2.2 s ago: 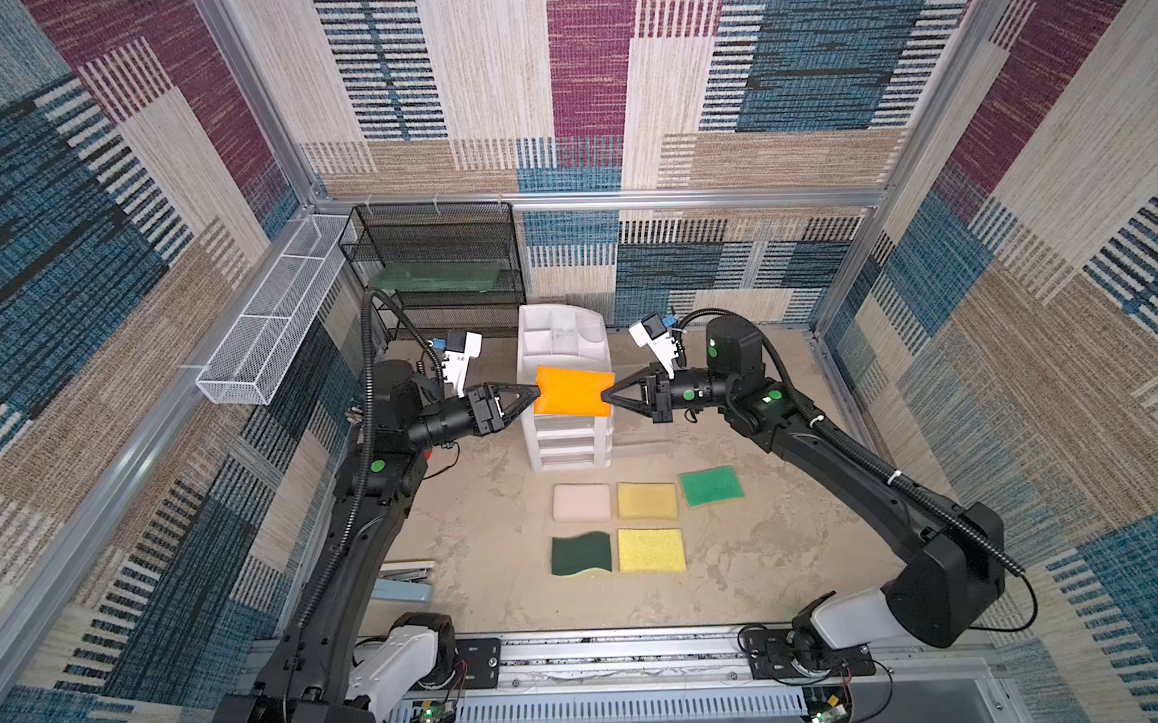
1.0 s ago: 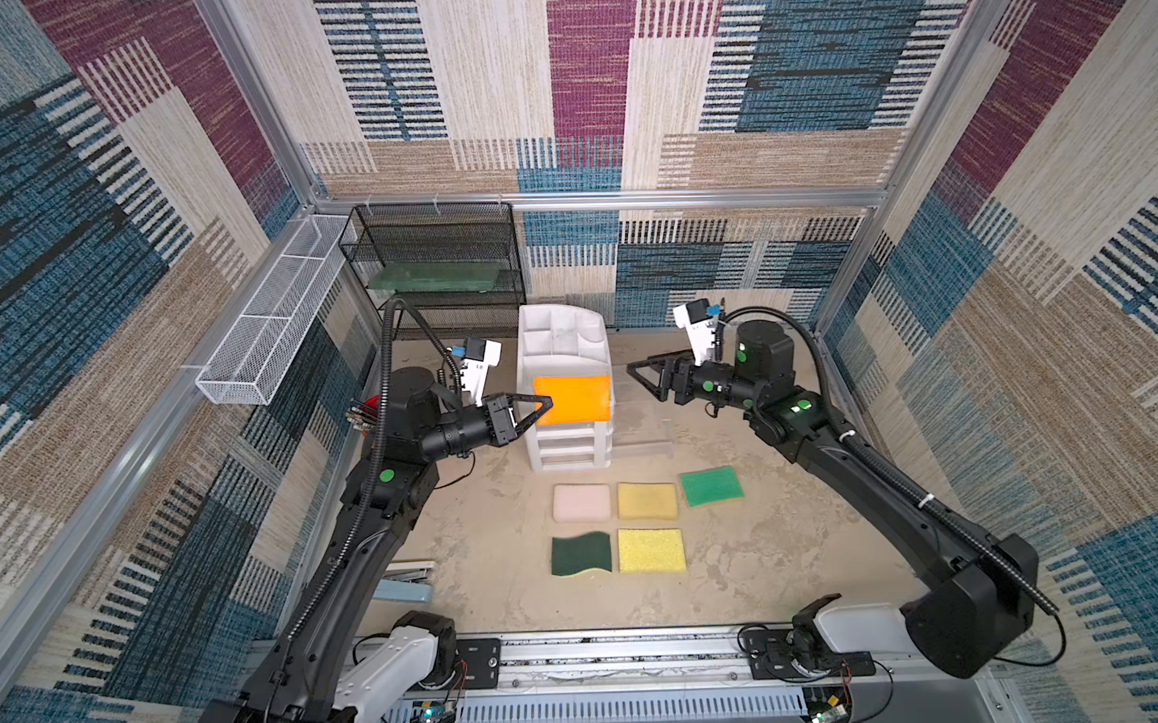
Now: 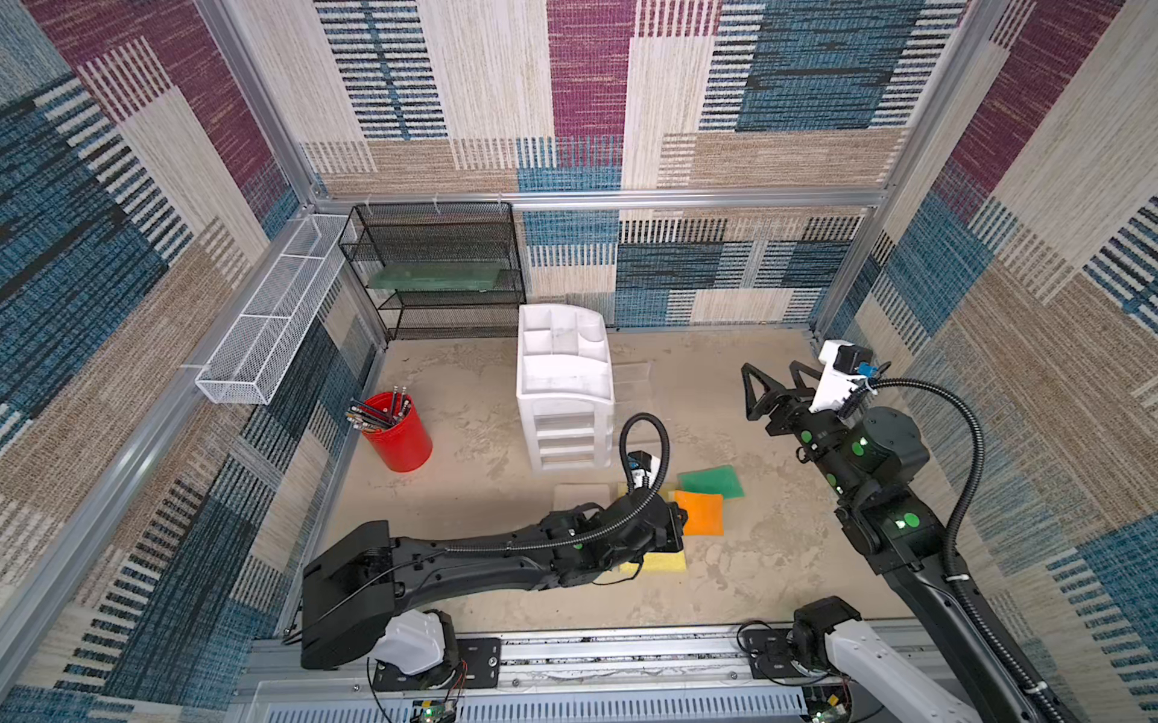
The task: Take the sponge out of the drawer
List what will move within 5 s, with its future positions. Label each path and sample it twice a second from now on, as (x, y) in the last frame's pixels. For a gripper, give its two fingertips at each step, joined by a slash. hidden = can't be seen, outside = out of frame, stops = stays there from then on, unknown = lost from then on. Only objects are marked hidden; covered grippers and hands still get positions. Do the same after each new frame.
orange sponge: (695, 513) (714, 535) (727, 548) stops
robot's left gripper: (684, 515)/(686, 515) (713, 539)/(716, 539) (718, 546)/(721, 545) (702, 550)/(718, 547) (697, 551)/(713, 548) (691, 506)/(714, 505) (530, 402)/(578, 395) (476, 388)/(529, 377) (497, 405)/(538, 395) (504, 399)/(531, 390) (511, 402)/(536, 393)
robot's right gripper: (745, 366)/(790, 365) (753, 373)/(800, 372) (758, 374)/(804, 373) (760, 375)/(807, 374) (761, 375)/(808, 375) (759, 375)/(806, 376) (722, 378)/(763, 380) (702, 372)/(740, 374) (679, 373)/(716, 377) (674, 375)/(710, 381) (650, 394)/(683, 398)

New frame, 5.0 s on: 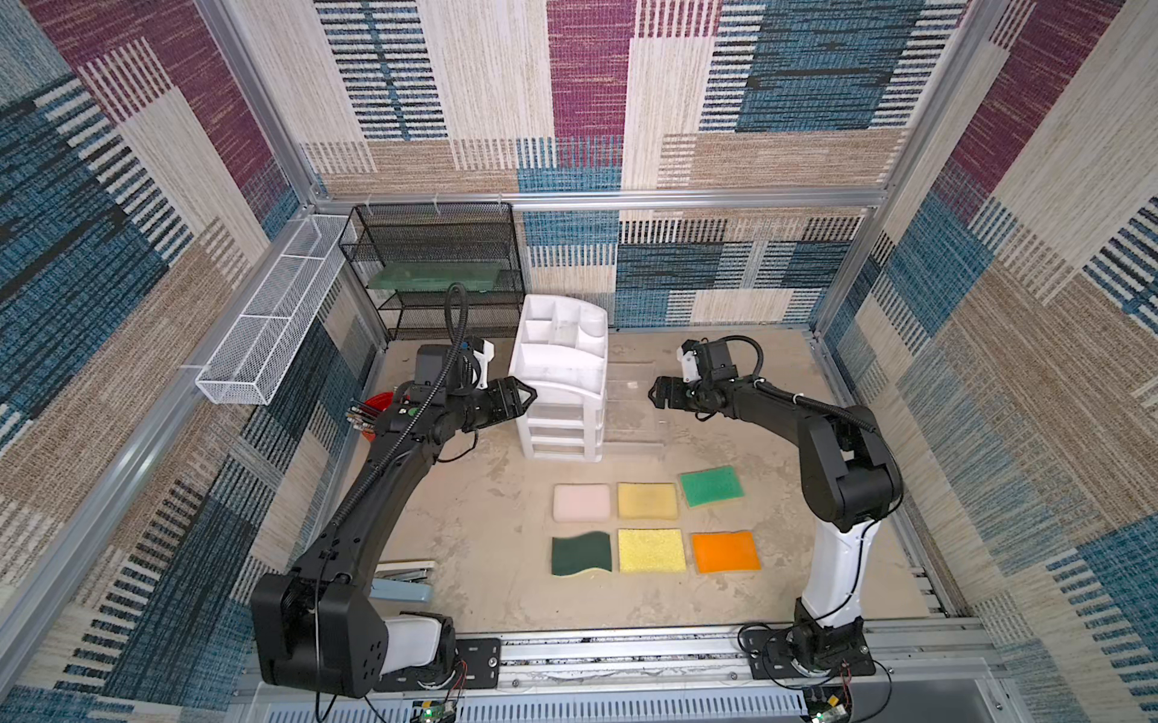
clear plastic drawer: (628, 407) (612, 410) (612, 410) (605, 410) (588, 410) (573, 414) (569, 414) (561, 417) stops
robot's left gripper: (511, 402)/(536, 393) (514, 404)/(539, 395) (507, 394)/(533, 387) (490, 385)/(520, 375) (502, 389)/(530, 379) (512, 389)/(539, 381) (521, 386)/(548, 379) (508, 395)/(543, 386) (421, 405)/(474, 396) (425, 432)/(473, 428) (422, 448)/(468, 441)
robot's right gripper: (650, 394)/(684, 398) (622, 396)/(651, 399) (659, 384)/(690, 392) (653, 400)/(687, 406) (620, 401)/(653, 403) (598, 414)/(631, 413) (601, 423)/(636, 421) (601, 420)/(639, 416) (707, 366)/(750, 374) (780, 385)/(826, 404) (798, 399)/(842, 423)

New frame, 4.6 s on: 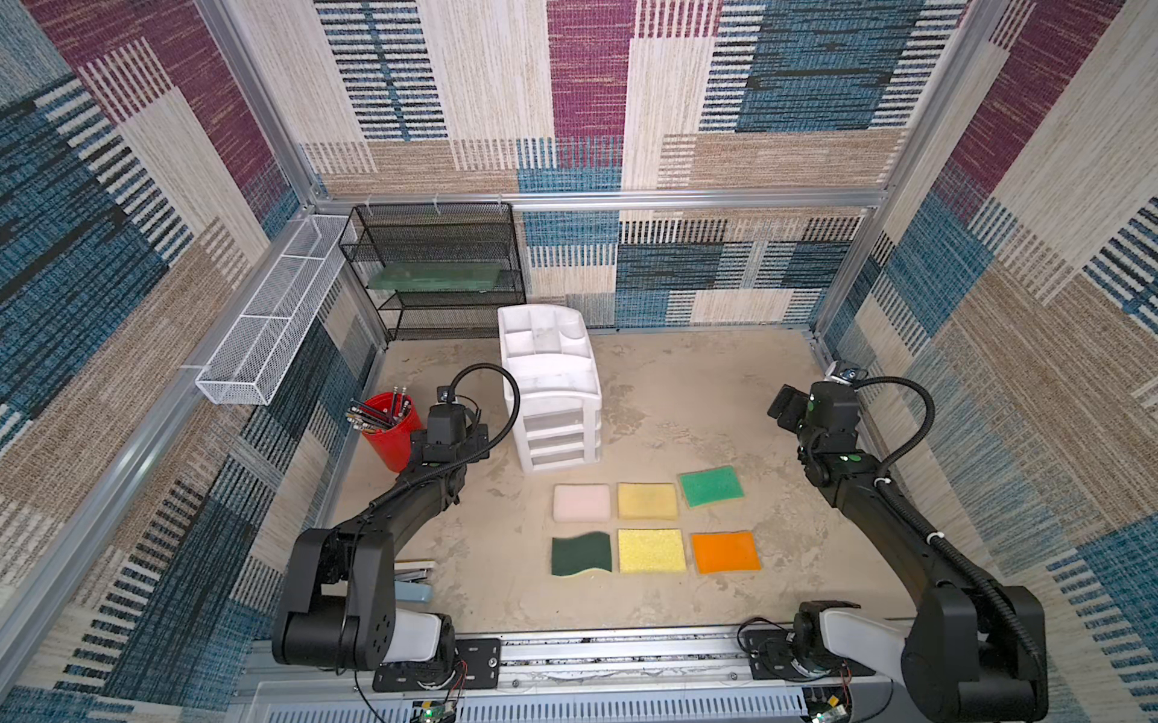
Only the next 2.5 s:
robot's right gripper: (785, 390)/(831, 410) (796, 402)/(839, 426) (773, 419)/(819, 432) (754, 422)/(800, 428) (753, 413)/(798, 418) (753, 413)/(797, 418)

